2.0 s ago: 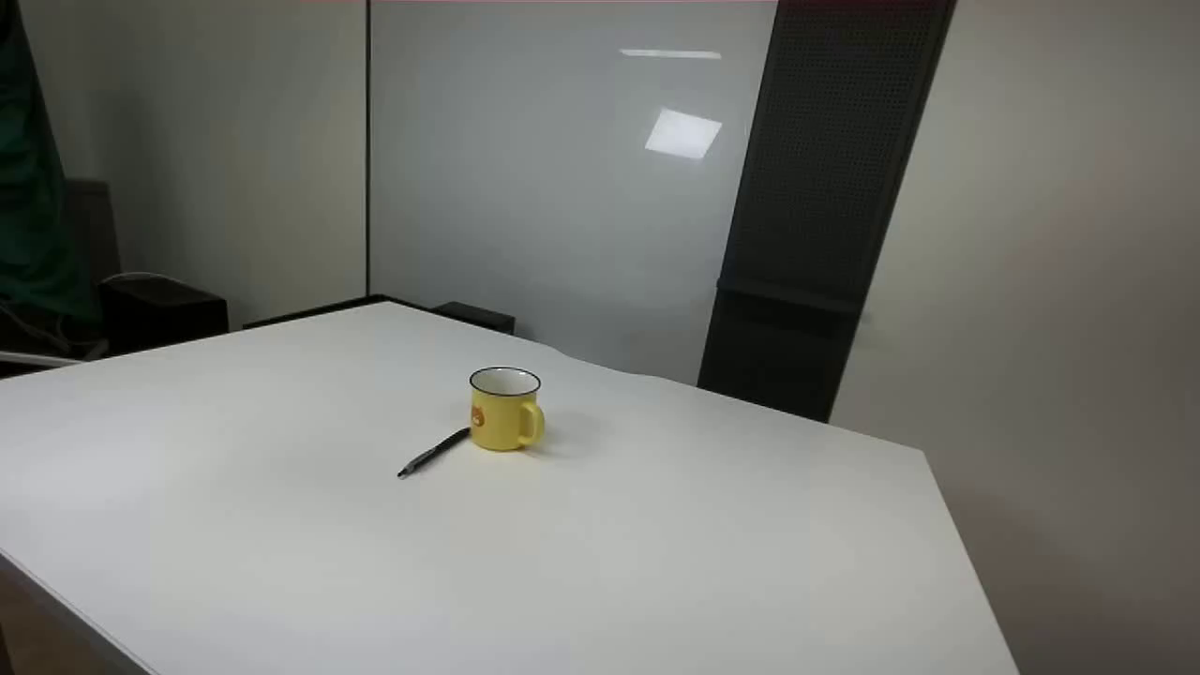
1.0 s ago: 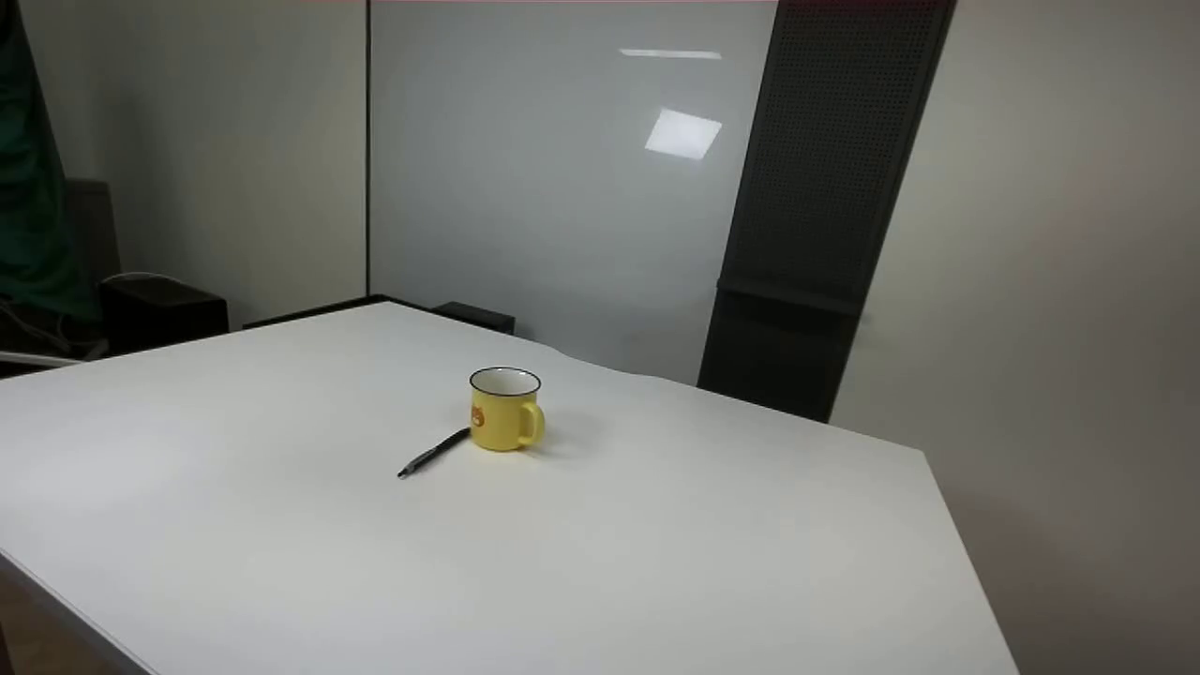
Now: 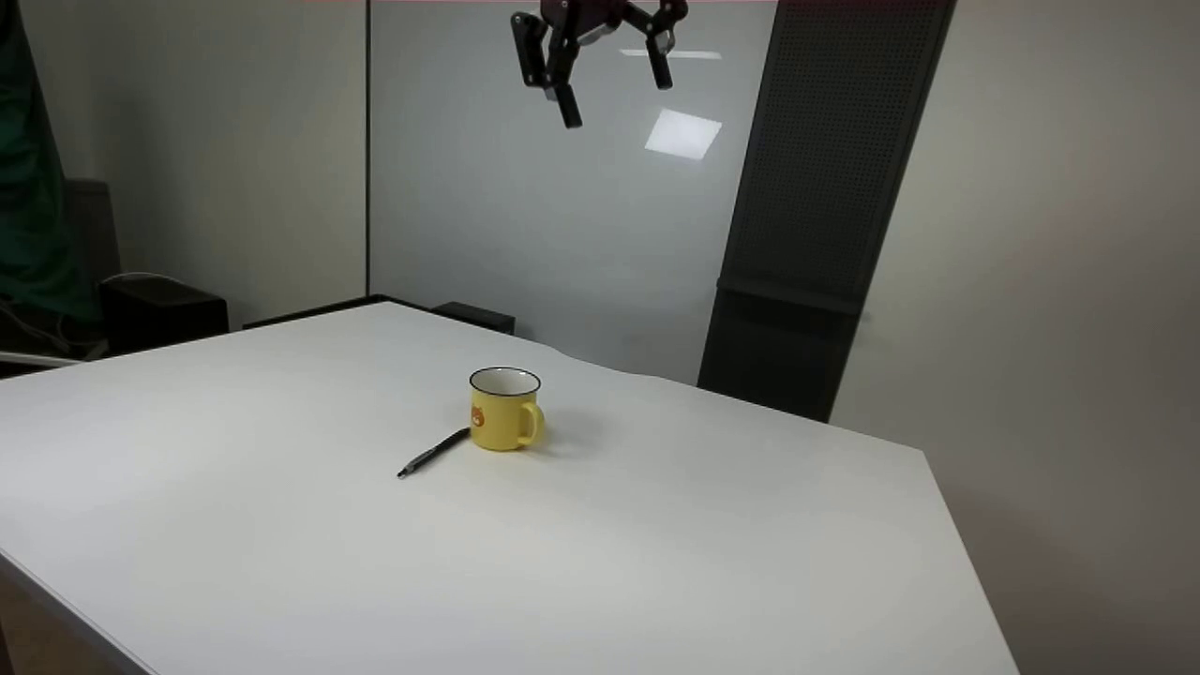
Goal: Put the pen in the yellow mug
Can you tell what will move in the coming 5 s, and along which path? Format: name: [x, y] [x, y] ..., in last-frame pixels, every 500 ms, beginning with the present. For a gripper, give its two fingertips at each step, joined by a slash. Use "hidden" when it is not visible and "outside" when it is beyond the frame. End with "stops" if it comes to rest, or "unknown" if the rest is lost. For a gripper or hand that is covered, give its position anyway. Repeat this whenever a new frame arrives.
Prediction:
gripper: [663, 89]/[579, 125] [639, 132]/[565, 149] [571, 267]/[511, 258] [546, 312]/[487, 300] [514, 336]/[454, 327] [482, 372]/[421, 363] [464, 390]/[406, 376] [467, 401]/[407, 388] [467, 423]/[406, 412] [479, 434]/[418, 425] [481, 436]/[421, 428]

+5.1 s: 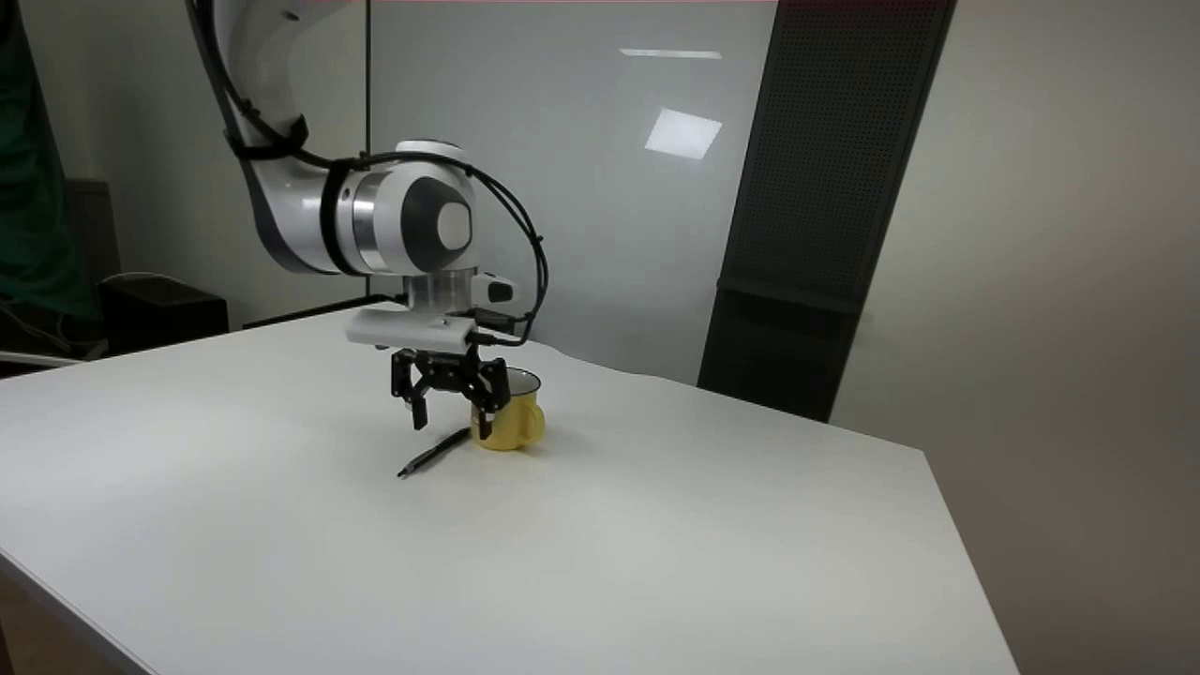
black pen: [435, 452] [438, 452] [442, 454] [436, 453] [421, 435] [408, 374] [406, 309] [419, 285] [435, 289] [455, 292] [466, 289]
gripper: [483, 435]/[423, 427] [480, 441]/[421, 432] [468, 444]/[429, 438] [455, 437]/[445, 435] [448, 422]/[439, 421] [435, 365]/[426, 364] [430, 295]/[421, 293] [466, 291]/[457, 287] [465, 302]/[457, 298] [497, 309]/[490, 305] [500, 308]/[494, 304]

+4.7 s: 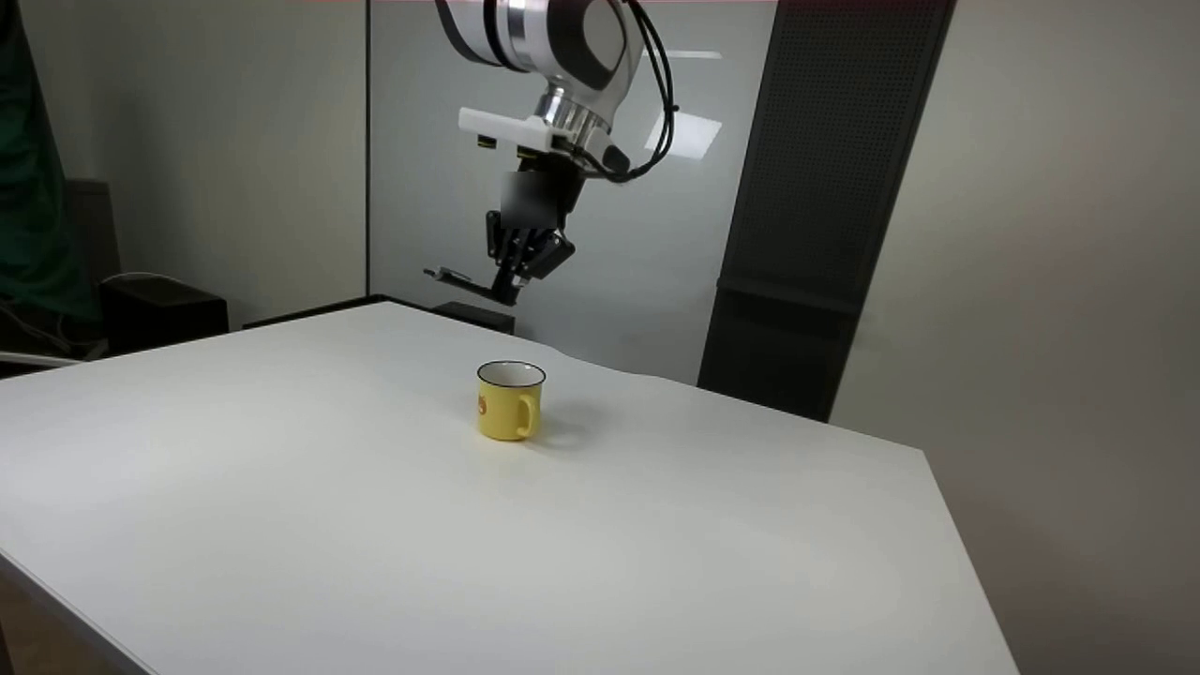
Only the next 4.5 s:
black pen: [467, 285] [465, 293] [471, 306] [474, 314] [481, 325] [485, 336] [486, 346] [490, 357] [493, 364] [496, 381]
gripper: [505, 306]/[498, 302] [495, 316]/[490, 312] [499, 333]/[495, 328] [501, 339]/[496, 334] [507, 350]/[503, 345] [513, 361]/[509, 356] [512, 369]/[509, 364] [515, 379]/[511, 374] [521, 385]/[517, 380] [526, 392]/[520, 383]

